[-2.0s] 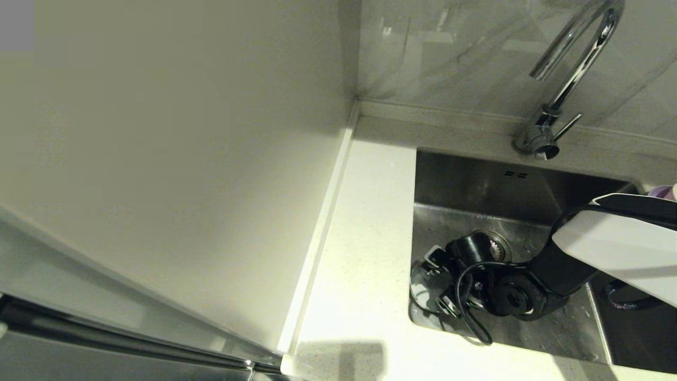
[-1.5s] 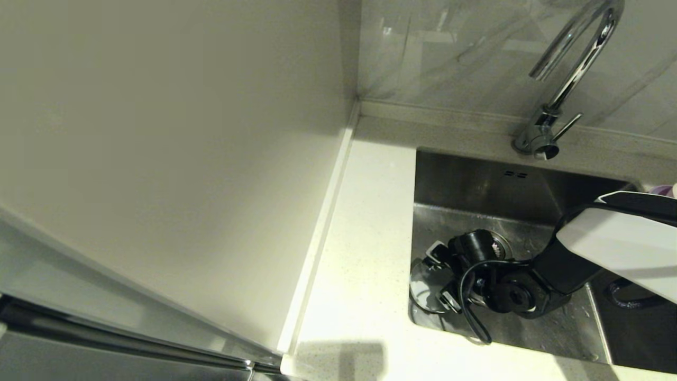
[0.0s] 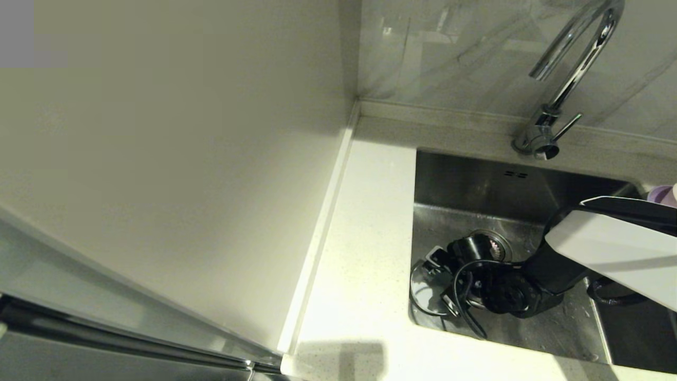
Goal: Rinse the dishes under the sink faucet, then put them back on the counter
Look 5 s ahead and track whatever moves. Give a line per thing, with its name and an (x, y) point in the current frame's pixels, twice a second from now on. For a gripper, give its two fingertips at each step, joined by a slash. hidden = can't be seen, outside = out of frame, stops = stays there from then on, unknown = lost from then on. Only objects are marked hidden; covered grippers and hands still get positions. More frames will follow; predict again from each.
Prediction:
pale green bowl: (436, 288) (440, 288) (448, 272) (459, 247) (482, 234) (537, 229) (612, 221) (661, 252) hidden hidden hidden
robot's right gripper: (445, 294)/(457, 282) (453, 283)/(455, 282) (462, 262)/(463, 262) (477, 234)/(478, 234) (503, 222)/(504, 222) (561, 218)/(562, 217) (639, 211)/(641, 210) outside outside outside outside

